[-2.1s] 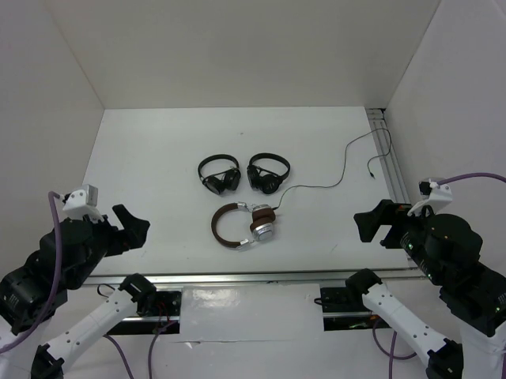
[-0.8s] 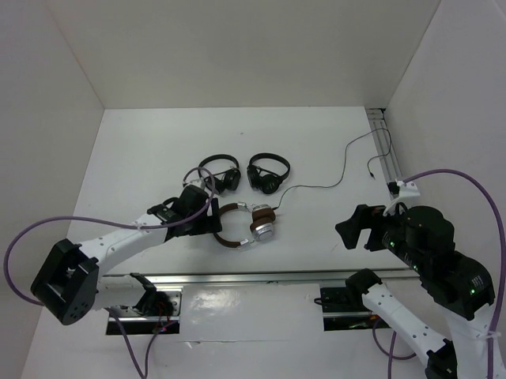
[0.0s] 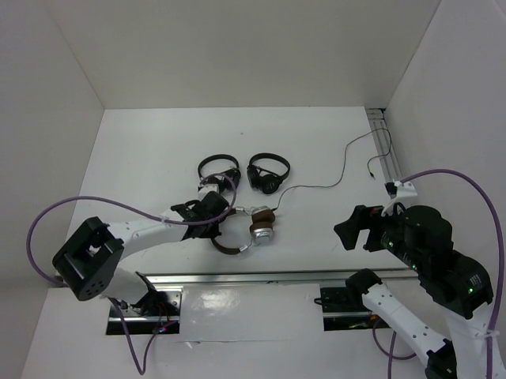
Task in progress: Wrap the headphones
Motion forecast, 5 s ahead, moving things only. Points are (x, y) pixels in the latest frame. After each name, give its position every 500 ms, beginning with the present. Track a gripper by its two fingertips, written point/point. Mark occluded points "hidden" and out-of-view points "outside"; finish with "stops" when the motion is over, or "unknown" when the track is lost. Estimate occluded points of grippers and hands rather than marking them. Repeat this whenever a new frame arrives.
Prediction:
brown and silver headphones: (244, 229) (233, 198) (201, 166) (210, 185) (210, 188) (211, 184) (206, 180) (204, 176) (205, 178) (216, 191) (228, 202)
thin black headphone cable: (345, 159) (336, 165) (278, 181) (281, 198) (281, 199) (281, 198) (279, 196) (277, 193) (277, 192) (287, 188) (311, 186)
robot's left gripper: (212, 231)/(213, 231) (190, 195)/(191, 195) (152, 162)/(153, 162) (168, 174)/(169, 174) (164, 176)/(165, 176) (164, 173)/(165, 173) (157, 170)/(158, 170) (155, 167)/(156, 167) (156, 168)/(157, 168) (174, 178)/(175, 178) (188, 189)/(189, 189)
robot's right gripper: (333, 223)/(363, 220) (324, 220)/(346, 209) (296, 195)/(316, 187) (287, 192)/(308, 180) (295, 194)/(314, 178) (287, 202)/(303, 186) (281, 208)/(294, 194) (283, 202)/(289, 197) (277, 200)/(282, 196) (294, 183)/(294, 183) (325, 167)/(325, 167)

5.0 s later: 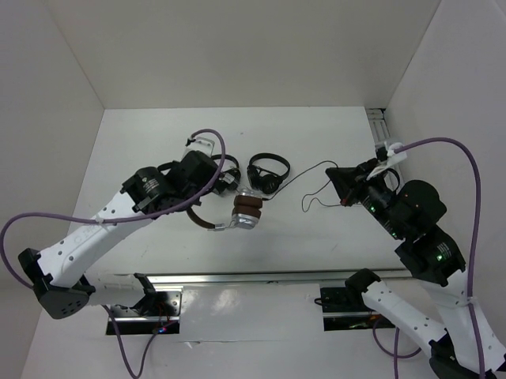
brown and silver headphones: (229, 203) (245, 234) (259, 254) (267, 251) (272, 238) (269, 216) (265, 215) (266, 233) (271, 239) (275, 233) (273, 229)
thin black headphone cable: (312, 186) (306, 209) (305, 222) (307, 220) (305, 212) (296, 204) (297, 203) (299, 209) (299, 213) stops
robot's left gripper: (188, 189)/(189, 189) (217, 207)/(217, 208) (240, 222)/(241, 223) (249, 214)/(249, 214) (250, 206)/(250, 207) (234, 185)/(234, 185) (233, 189)/(233, 189) (243, 201)/(243, 201) (249, 203)/(250, 204) (253, 197)/(254, 198) (250, 193)/(250, 193)
robot's right gripper: (325, 167)/(325, 167) (295, 185)/(295, 185) (286, 191)/(286, 191) (285, 176)/(285, 176) (284, 170)/(284, 170) (278, 181)/(278, 181) (280, 179)/(280, 179) (287, 171)/(287, 171) (281, 178)/(281, 178) (281, 184)/(281, 184) (281, 183)/(281, 183)

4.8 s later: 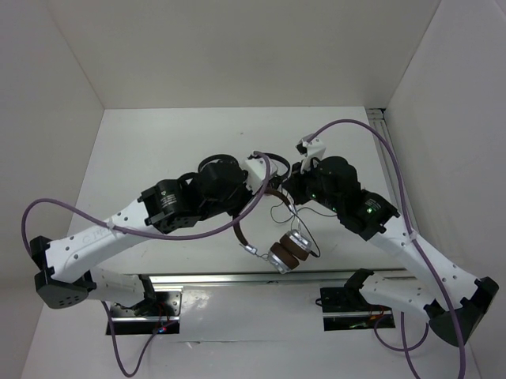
brown and silver headphones: (274, 232) (272, 223) (264, 210) (251, 203) (247, 194) (233, 178) (219, 169) (209, 162) (226, 201) (241, 235) (243, 242)
thin black headphone cable: (299, 216) (301, 213) (304, 205) (299, 201) (282, 196) (265, 187) (244, 190) (228, 200) (243, 217) (257, 231) (257, 231)
robot's left gripper: (250, 195)/(251, 196) (246, 189)/(247, 190) (231, 178)/(232, 178) (212, 175)/(213, 176) (206, 172)/(207, 172) (185, 166)/(186, 166) (170, 167)/(171, 167) (163, 162)/(164, 162) (187, 181)/(187, 181) (217, 221)/(218, 221) (208, 223)/(209, 223)
robot's right gripper: (282, 183)/(282, 183) (277, 187)/(277, 187) (271, 191)/(271, 191) (250, 187)/(252, 185) (235, 201)/(238, 198) (233, 210)/(234, 209) (228, 235)/(228, 235) (214, 254)/(214, 254) (218, 233)/(218, 233) (248, 219)/(248, 219) (268, 203)/(272, 201)

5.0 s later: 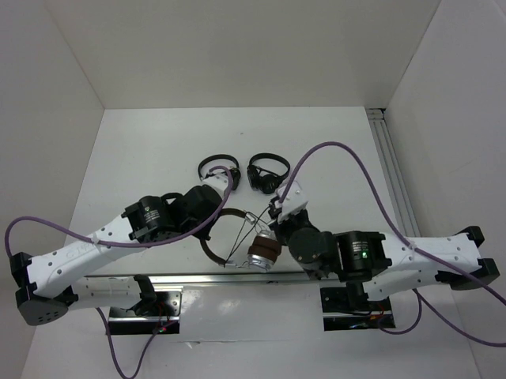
brown and silver headphones: (243, 242) (242, 246) (241, 243) (246, 232) (251, 224) (244, 218) (220, 182) (210, 176) (208, 184) (219, 201) (236, 230)
thin black headphone cable: (257, 231) (260, 227) (256, 226) (254, 222) (250, 220) (241, 213) (219, 180) (208, 184) (206, 192) (217, 202) (244, 225)
robot's left gripper: (208, 223)/(209, 223) (208, 226)/(209, 227) (207, 220)/(207, 220) (212, 204)/(213, 205) (213, 200)/(214, 201) (204, 199)/(205, 199) (175, 183)/(176, 183) (166, 180)/(167, 180) (164, 188)/(164, 187) (180, 196)/(180, 196) (204, 214)/(205, 215)
robot's right gripper: (268, 203)/(272, 201) (277, 176)/(280, 175) (268, 171)/(270, 169) (246, 191)/(252, 187) (234, 196)/(241, 192) (229, 198)/(229, 198) (223, 232)/(223, 232) (209, 267)/(209, 267) (212, 263)/(214, 261) (217, 245)/(217, 245) (233, 225)/(233, 225)

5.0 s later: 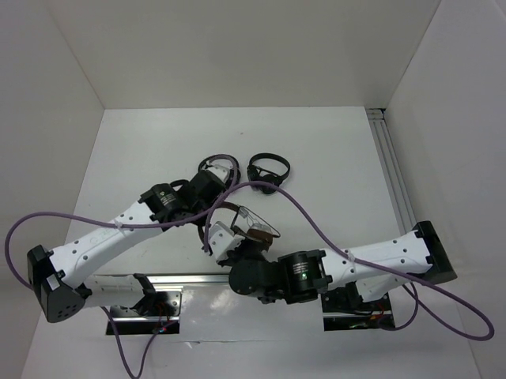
brown and silver headphones: (236, 230) (246, 235) (254, 237) (254, 235) (250, 239) (247, 241) (245, 236) (249, 230) (263, 215) (316, 187) (330, 194)
thin black headphone cable: (244, 225) (253, 226) (257, 225) (259, 224) (256, 226) (251, 230) (248, 227) (253, 221) (265, 206) (317, 180) (330, 187)
robot's left gripper: (204, 214)/(205, 215) (219, 219)/(219, 220) (221, 221)/(222, 222) (218, 220)/(219, 221) (215, 222)/(216, 222) (212, 219)/(213, 219) (209, 213)/(210, 214) (211, 211)/(212, 212) (228, 202)/(228, 202) (286, 175)/(286, 175) (301, 181)/(301, 182)
robot's right gripper: (233, 225)/(233, 225) (257, 196)/(257, 195) (266, 185)/(268, 183) (278, 172)/(280, 171) (271, 176)/(273, 176) (256, 191)/(259, 189) (260, 208)/(268, 201) (291, 198)/(310, 198) (346, 166)/(366, 181) (350, 166)/(374, 179) (353, 170)/(378, 182)

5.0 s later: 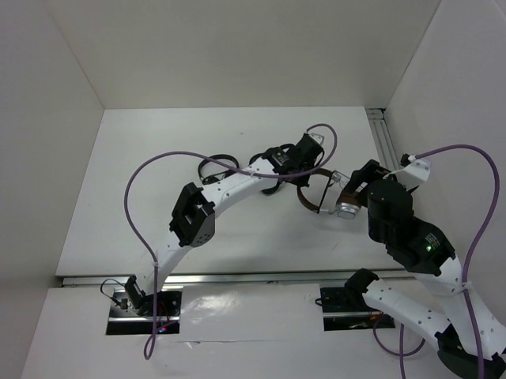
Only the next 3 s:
brown and silver headphones: (330, 194) (326, 189) (326, 177) (333, 174) stops
thin black headphone cable: (330, 187) (328, 183) (327, 172) (333, 170) stops
robot's left gripper: (301, 180)/(302, 181) (298, 177)/(298, 177) (299, 166)/(299, 166) (301, 164)/(307, 166) (300, 158)/(314, 161) (279, 159)/(310, 169) (142, 218)/(172, 216)
robot's right gripper: (353, 170)/(377, 182) (347, 176)/(371, 186) (342, 180)/(366, 189) (337, 181)/(361, 189) (336, 183)/(360, 190) (329, 178)/(359, 184) (324, 192)/(352, 189)

